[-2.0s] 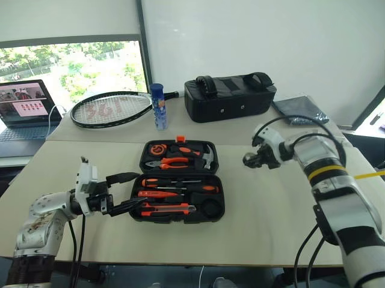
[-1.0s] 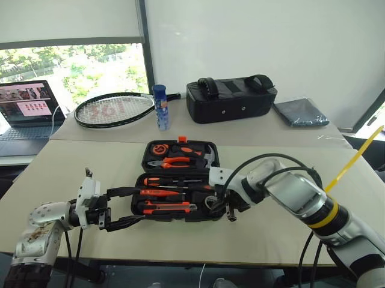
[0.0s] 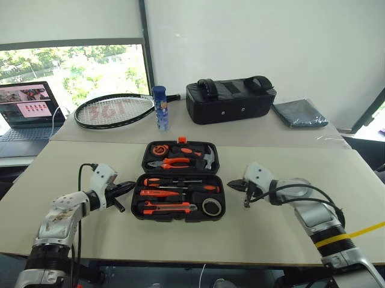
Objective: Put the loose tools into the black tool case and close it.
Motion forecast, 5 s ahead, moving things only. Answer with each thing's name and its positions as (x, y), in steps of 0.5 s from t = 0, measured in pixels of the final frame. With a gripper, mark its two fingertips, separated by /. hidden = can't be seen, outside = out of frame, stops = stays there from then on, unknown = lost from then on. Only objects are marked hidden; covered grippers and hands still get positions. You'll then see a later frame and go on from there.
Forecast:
black tape roll: (211, 207) (218, 211) (221, 223) (220, 228) (219, 227) (215, 226) (208, 224) (208, 224) (208, 224) (209, 224) (213, 226)
black tool case: (179, 182) (185, 185) (189, 193) (189, 195) (187, 195) (183, 194) (176, 193) (176, 193) (176, 193) (177, 192) (180, 190)
left gripper: (135, 182)/(135, 185) (143, 187)/(143, 191) (145, 192)/(145, 196) (147, 190)/(146, 194) (158, 169)/(157, 171) (162, 165)/(161, 168) (155, 160)/(154, 163) (150, 155)/(149, 158) (146, 166)/(145, 169) (149, 167)/(148, 170) (145, 167)/(144, 171)
right gripper: (227, 183)/(227, 185) (229, 194)/(229, 197) (234, 206)/(234, 209) (234, 209)/(234, 212) (230, 183)/(230, 185) (222, 173)/(222, 176) (219, 176)/(219, 179) (215, 176)/(215, 179) (213, 176)/(213, 179) (213, 173)/(213, 176) (219, 171)/(219, 174)

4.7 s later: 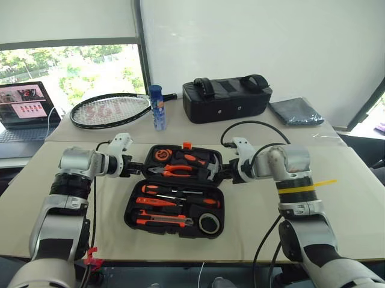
black tape roll: (209, 223) (216, 227) (219, 235) (215, 243) hidden hidden hidden hidden hidden hidden hidden
black tool case: (177, 192) (181, 188) (183, 196) (179, 213) (176, 224) (175, 227) (183, 211) (193, 197) stops
left gripper: (149, 167)/(149, 170) (142, 167)/(142, 171) (138, 175)/(143, 183) (131, 185)/(141, 207) (109, 196)/(117, 223) (112, 215)/(115, 227) (137, 219)/(137, 222) (141, 214)/(141, 217) (161, 197)/(161, 199) (200, 175)/(199, 178) (198, 178)/(198, 180)
right gripper: (214, 172)/(214, 175) (223, 170)/(223, 174) (232, 179)/(227, 187) (234, 192)/(229, 214) (247, 213)/(245, 239) (239, 228)/(239, 240) (231, 204)/(231, 207) (238, 196)/(238, 199) (232, 210)/(232, 212) (212, 219)/(212, 222) (205, 225)/(205, 227)

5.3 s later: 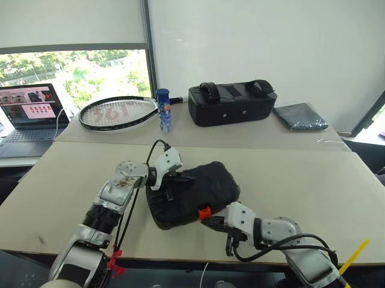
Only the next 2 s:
left gripper: (195, 178)/(194, 180) (193, 178)/(192, 181) (191, 178)/(191, 181) (161, 186)/(162, 194) (115, 199)/(121, 215)
right gripper: (201, 221)/(201, 223) (198, 220)/(198, 222) (200, 216)/(200, 218) (232, 211)/(229, 223) (274, 207)/(267, 233)

